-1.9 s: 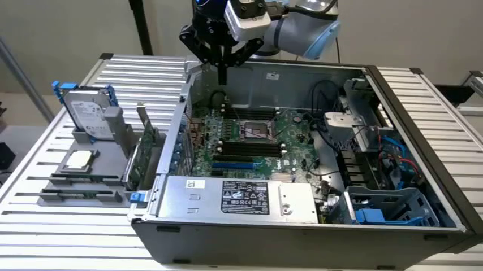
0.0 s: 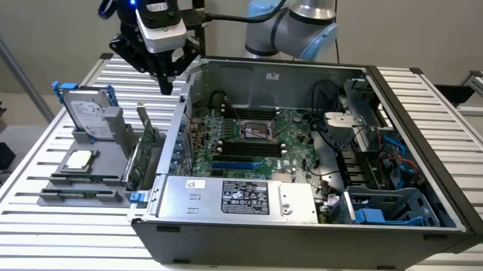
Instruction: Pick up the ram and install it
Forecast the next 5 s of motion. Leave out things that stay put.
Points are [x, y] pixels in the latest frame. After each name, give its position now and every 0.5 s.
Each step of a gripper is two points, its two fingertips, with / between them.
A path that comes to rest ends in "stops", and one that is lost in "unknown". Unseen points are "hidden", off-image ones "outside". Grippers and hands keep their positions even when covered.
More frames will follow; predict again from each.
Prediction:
gripper: [172, 92]/[172, 92] [157, 95]/[157, 95] [142, 98]/[142, 98] [128, 102]/[128, 102] [114, 107]/[114, 107] [99, 111]/[99, 111] [84, 116]/[84, 116] [68, 121]/[68, 121] [58, 124]/[58, 124] stops

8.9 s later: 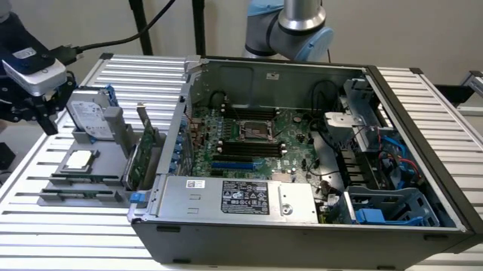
gripper: [53, 131]/[53, 131] [53, 132]/[53, 132] [54, 134]/[54, 134] [55, 136]/[55, 136] [56, 139]/[56, 139] [57, 142]/[57, 142] [59, 144]/[59, 144] [60, 146]/[60, 146] [61, 149]/[61, 149] [61, 155]/[61, 155] [61, 159]/[61, 159]

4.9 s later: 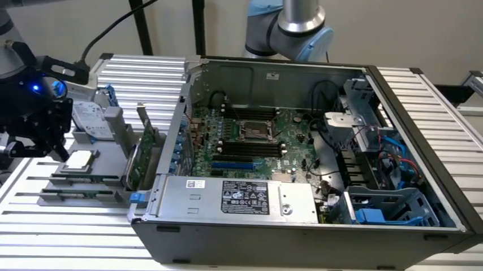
gripper: [61, 158]/[61, 158] [62, 161]/[62, 161] [73, 141]/[46, 179] [73, 144]/[49, 182] [74, 148]/[52, 186] [76, 152]/[55, 190] [78, 156]/[57, 194] [79, 159]/[59, 197] [81, 164]/[61, 202] [82, 168]/[63, 206] [84, 171]/[65, 209]

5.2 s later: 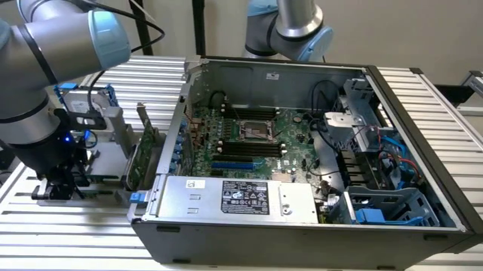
green RAM stick: [78, 194] [78, 194] [78, 194] [78, 194] [79, 194] [79, 193] [79, 193] [79, 193] [79, 193] [76, 189] [72, 184]
gripper: [84, 172]/[66, 210] [87, 175]/[69, 213] [88, 175]/[71, 213] [82, 196]/[82, 196] [82, 196]/[82, 196] [82, 196]/[82, 196] [82, 196]/[82, 196] [82, 196]/[82, 196] [82, 196]/[82, 196] [81, 194]/[81, 194] [78, 189]/[78, 189]

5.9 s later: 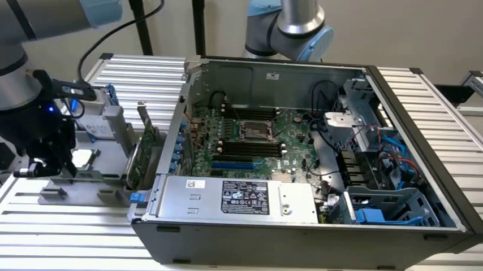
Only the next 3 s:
green RAM stick: [64, 175] [62, 167] [61, 159] [65, 152] [70, 144] [76, 137] [88, 131]
gripper: [70, 177]/[70, 177] [66, 169]/[66, 169] [65, 161]/[65, 161] [69, 153]/[69, 153] [75, 145]/[75, 145] [83, 137]/[83, 137] [94, 130]/[94, 130]

